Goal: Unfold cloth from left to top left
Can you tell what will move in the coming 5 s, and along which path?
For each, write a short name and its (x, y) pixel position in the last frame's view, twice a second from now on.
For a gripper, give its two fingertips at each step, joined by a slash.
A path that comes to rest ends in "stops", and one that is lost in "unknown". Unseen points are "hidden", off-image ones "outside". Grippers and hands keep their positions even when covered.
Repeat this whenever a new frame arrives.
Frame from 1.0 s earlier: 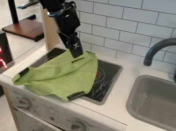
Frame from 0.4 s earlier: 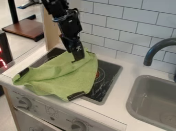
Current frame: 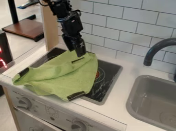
green cloth: (62, 75) (62, 75) (62, 75) (62, 75) (62, 75) (62, 75) (61, 75) (60, 72) (56, 70) (53, 69) (53, 69)
black robot gripper: (82, 56)/(72, 50) (78, 61)/(68, 55) (73, 66)/(63, 60) (70, 70)/(60, 65) (68, 71)/(61, 68) (65, 70)/(62, 68) (60, 57)/(57, 57) (41, 52)/(38, 51) (25, 50)/(22, 49) (14, 54)/(11, 54) (14, 58)/(8, 58)

